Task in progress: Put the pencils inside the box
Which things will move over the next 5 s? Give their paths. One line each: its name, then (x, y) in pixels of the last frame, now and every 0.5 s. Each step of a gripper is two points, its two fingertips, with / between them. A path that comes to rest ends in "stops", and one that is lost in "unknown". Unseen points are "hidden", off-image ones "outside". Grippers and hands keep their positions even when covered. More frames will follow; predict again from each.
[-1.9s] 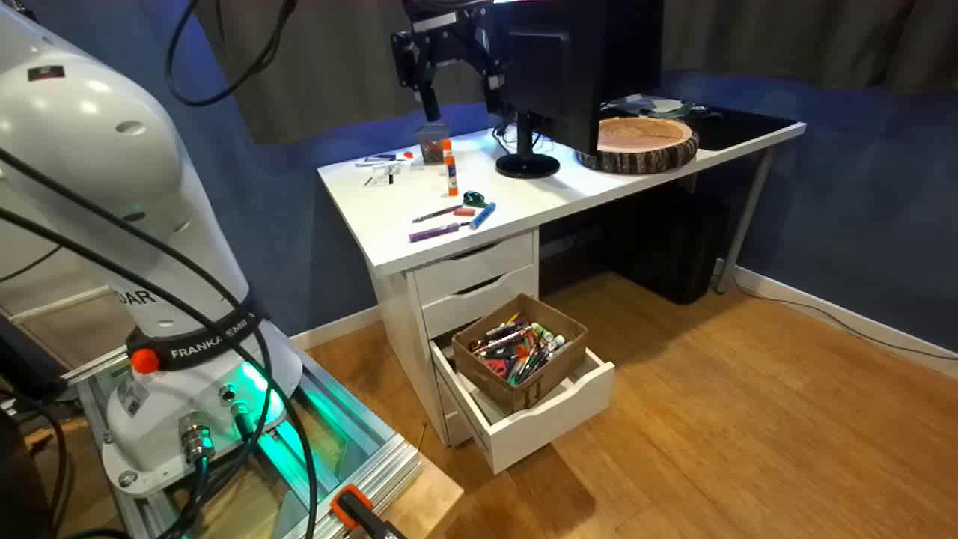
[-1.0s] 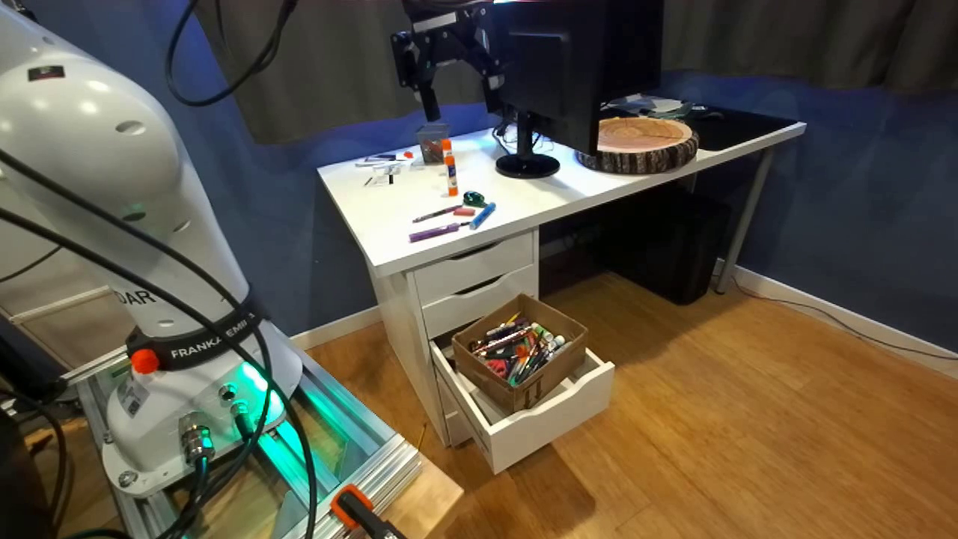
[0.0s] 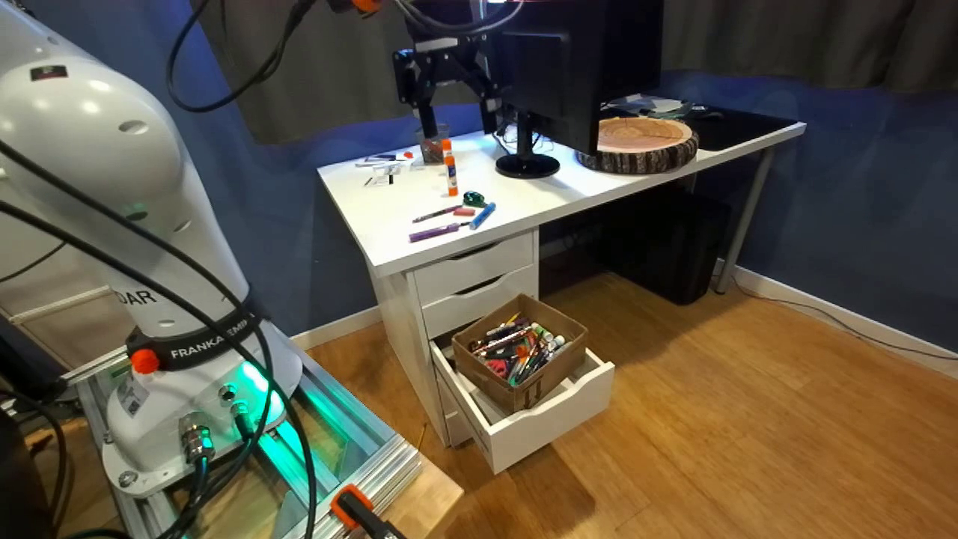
gripper: (493, 131)/(438, 136) (485, 208)/(433, 203) (480, 243)/(433, 233) (453, 215)/(412, 202) (454, 216)/(412, 203) (436, 224)/(403, 211) (434, 229)/(411, 214) (444, 234)/(423, 220) (443, 236)/(426, 224) stops

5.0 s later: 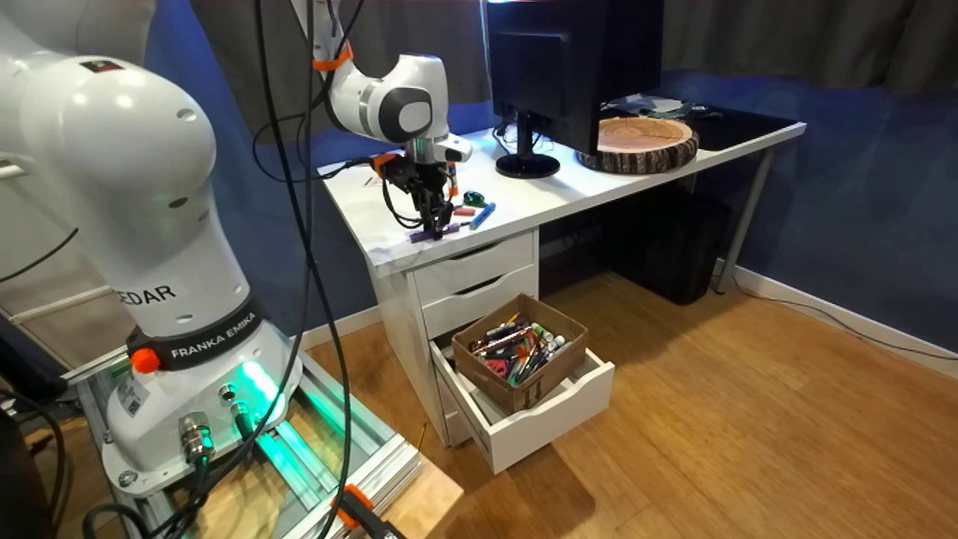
purple marker: (434, 232) (436, 234) (439, 226) (460, 214) (489, 241) (502, 284) (507, 298) (519, 315) (532, 329) (546, 336) (543, 354)
gripper: (439, 238)/(429, 230) (442, 238)/(436, 234) (442, 236)/(437, 233) (464, 208)/(458, 205) (494, 244)/(488, 242) (510, 297)/(503, 294) (513, 302)/(506, 299) (524, 317)/(518, 314) (534, 332)/(528, 329) (546, 336)/(539, 333) (556, 341)/(542, 335)

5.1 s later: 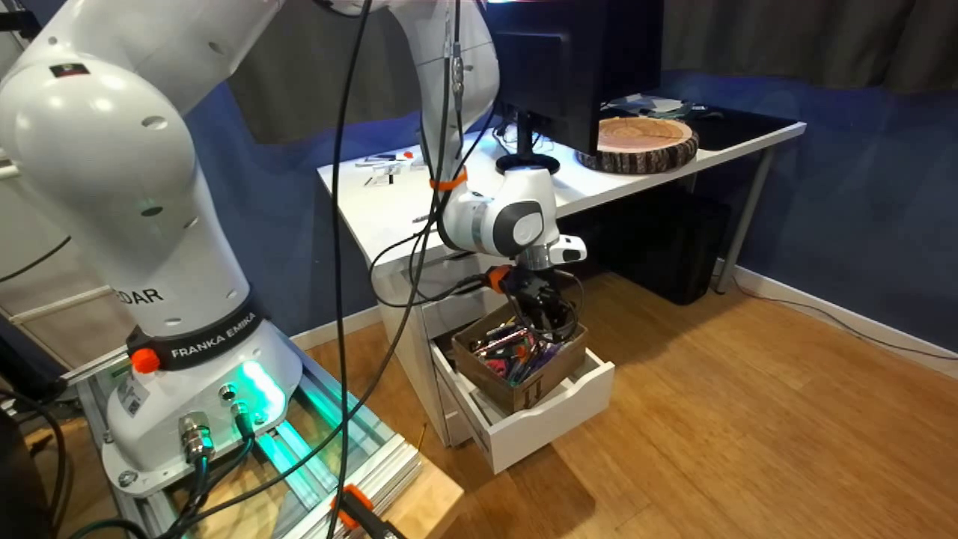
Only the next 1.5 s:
gripper: (557, 340)/(541, 334) (549, 328)/(518, 315) (515, 290)/(486, 276) (499, 250)/(474, 235)

